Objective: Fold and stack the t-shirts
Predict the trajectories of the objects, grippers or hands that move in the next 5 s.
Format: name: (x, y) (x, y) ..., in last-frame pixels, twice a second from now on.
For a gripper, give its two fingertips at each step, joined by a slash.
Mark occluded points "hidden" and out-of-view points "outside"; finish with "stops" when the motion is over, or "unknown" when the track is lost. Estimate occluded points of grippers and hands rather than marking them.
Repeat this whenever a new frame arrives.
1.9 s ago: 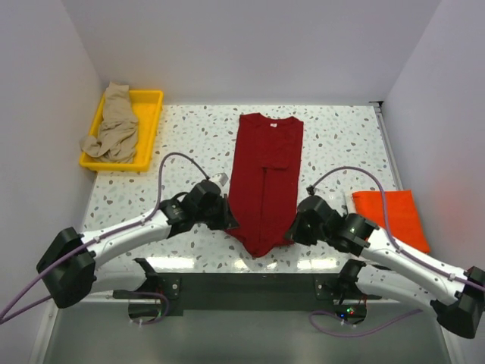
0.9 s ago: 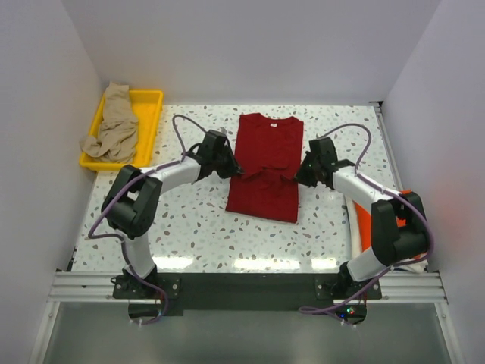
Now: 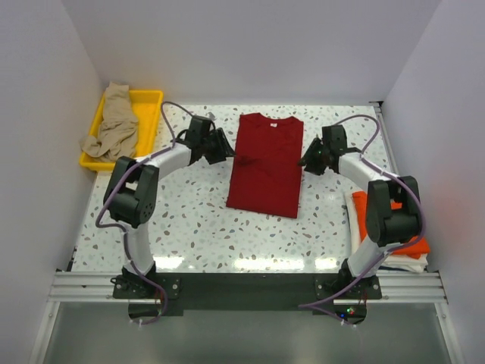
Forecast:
robot's left gripper: (227, 159)/(236, 155) (253, 164)/(253, 164) (243, 163)/(243, 163) (240, 165)/(240, 165) (238, 163)/(238, 163) (242, 150)/(242, 150) (233, 159)/(233, 159) (229, 159)/(230, 158) (227, 179)/(230, 178) (224, 202)/(227, 201) (222, 202)/(229, 200)
robot's right gripper: (298, 164)/(304, 168) (274, 167)/(278, 168) (268, 162)/(270, 163) (273, 158)/(277, 160) (280, 156)/(285, 159) (285, 155)/(289, 157) (288, 163)/(292, 165) (287, 161)/(293, 163) (277, 190)/(283, 192) (286, 209)/(292, 211) (292, 212)/(298, 215)

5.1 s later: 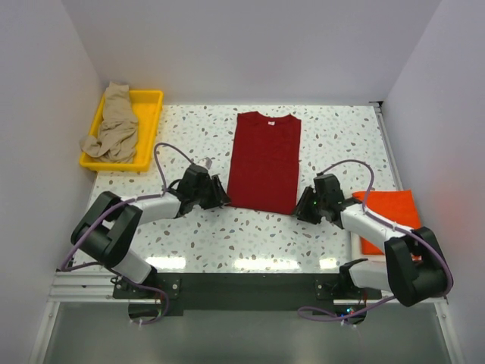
dark red t-shirt: (265, 164) (265, 164) (263, 167) (257, 181) (256, 195) (257, 189) (256, 177) (255, 165) (252, 162) stops
robot's left gripper: (222, 202)/(230, 200) (227, 200)/(231, 199) (229, 204)/(229, 204) (223, 223)/(223, 223) (216, 236)/(216, 236) (226, 217)/(226, 217) (230, 176)/(230, 176) (232, 138)/(232, 138) (210, 133)/(215, 127) (238, 134)/(238, 134) (227, 140)/(227, 140)
robot's right gripper: (291, 213)/(297, 217) (288, 210)/(293, 214) (290, 213)/(291, 213) (293, 223)/(293, 224) (295, 238)/(295, 238) (296, 219)/(297, 220) (285, 179)/(285, 179) (282, 142)/(283, 142) (283, 131)/(292, 139) (264, 139)/(266, 140) (270, 138)/(271, 139)

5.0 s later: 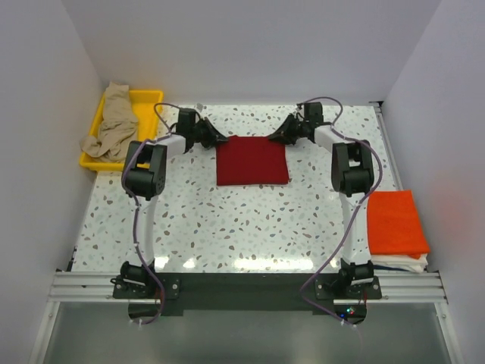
dark red t-shirt: (252, 160) (252, 160) (252, 160) (252, 160) (254, 160) (274, 165) (319, 168) (356, 164) (380, 171) (387, 178) (392, 180)
robot's left gripper: (227, 140)/(227, 140) (219, 133)/(221, 131) (253, 140)/(256, 139) (259, 162)/(262, 161) (259, 162)/(262, 161) (256, 143)/(259, 143) (251, 153)/(253, 152) (250, 151)/(253, 150) (251, 153)/(254, 152) (251, 156)/(254, 155) (252, 157)/(255, 157)
robot's right gripper: (270, 138)/(271, 139) (285, 133)/(291, 141) (281, 144)/(295, 152) (273, 152)/(286, 157) (277, 155)/(277, 155) (306, 169)/(306, 169) (345, 166)/(345, 166) (386, 154)/(386, 154) (404, 161)/(404, 161) (412, 162)/(412, 162) (422, 160)/(422, 160)

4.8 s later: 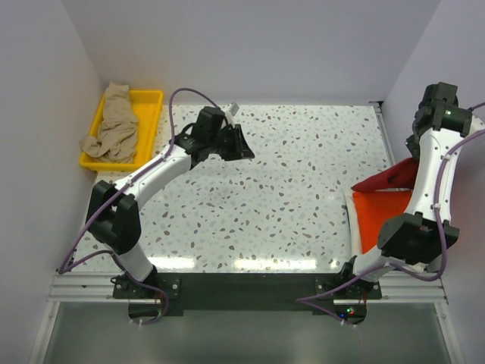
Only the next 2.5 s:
dark red t-shirt: (392, 177) (391, 186) (389, 211) (389, 218) stops
robot's left gripper: (251, 156)/(254, 156) (253, 166)/(256, 166) (253, 178)/(256, 178) (247, 173)/(251, 173) (227, 171)/(233, 171) (205, 175)/(211, 175)
robot's right gripper: (420, 160)/(420, 160) (421, 172)/(421, 172) (407, 176)/(426, 204) (368, 183)/(388, 207) (302, 178)/(328, 189) (280, 183)/(306, 186)

